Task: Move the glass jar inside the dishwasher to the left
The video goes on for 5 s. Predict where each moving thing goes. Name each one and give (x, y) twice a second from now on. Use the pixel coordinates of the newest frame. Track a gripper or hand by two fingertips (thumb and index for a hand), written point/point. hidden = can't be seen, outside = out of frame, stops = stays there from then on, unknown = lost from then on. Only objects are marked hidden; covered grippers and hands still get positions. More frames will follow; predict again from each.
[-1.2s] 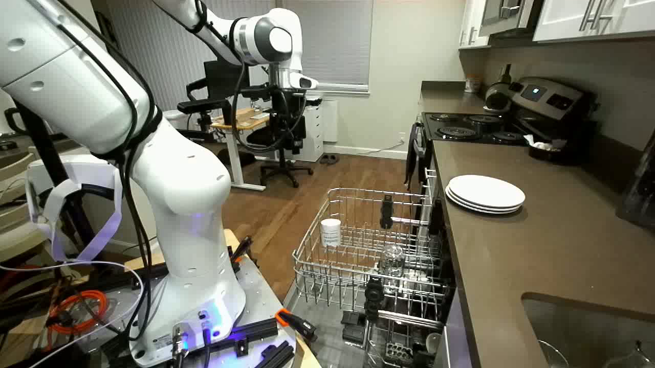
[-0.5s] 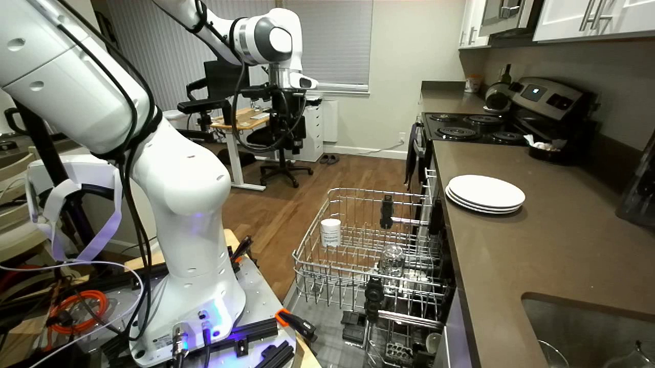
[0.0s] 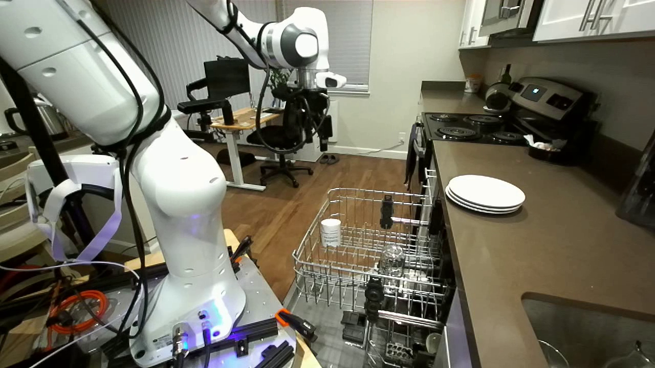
clear glass jar: (392, 263) (392, 263) (392, 263) (392, 263) (392, 263) (392, 263) (392, 263) (392, 263) (392, 261) (393, 248) (393, 220)
gripper: (324, 151)/(311, 144) (370, 173)/(360, 165) (383, 212)/(379, 203) (374, 235)/(377, 224) (372, 238)/(375, 227) (384, 245)/(384, 230) (398, 260)/(397, 246) (395, 269)/(396, 255) (395, 270)/(396, 257) (399, 257)/(399, 245) (399, 223)/(397, 213)

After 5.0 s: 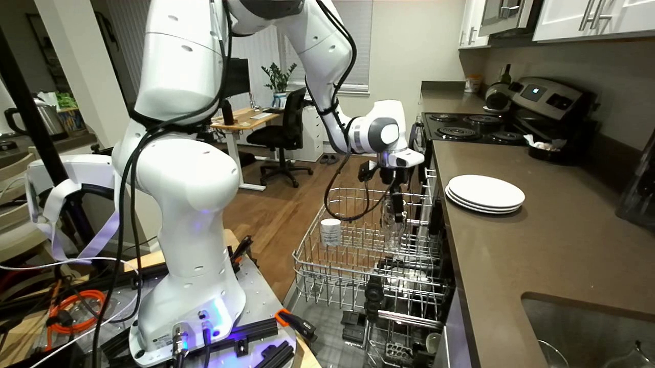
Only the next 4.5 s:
clear glass jar: (393, 220) (372, 196) (371, 200) (373, 206) stops
human hand: outside outside outside (33, 146)/(60, 151) (29, 142)/(47, 154) (22, 134)/(42, 150) (18, 148)/(40, 158) (14, 142)/(32, 151) (9, 117)/(23, 127) (5, 101)/(17, 110)
gripper: (399, 223)/(397, 213) (377, 192)/(373, 182) (373, 195)/(368, 184) (378, 205)/(372, 195) (381, 204)/(375, 196) (384, 204)/(378, 197) (384, 211)/(378, 204) (381, 219)/(375, 211) (386, 209)/(380, 201) (387, 192)/(381, 185)

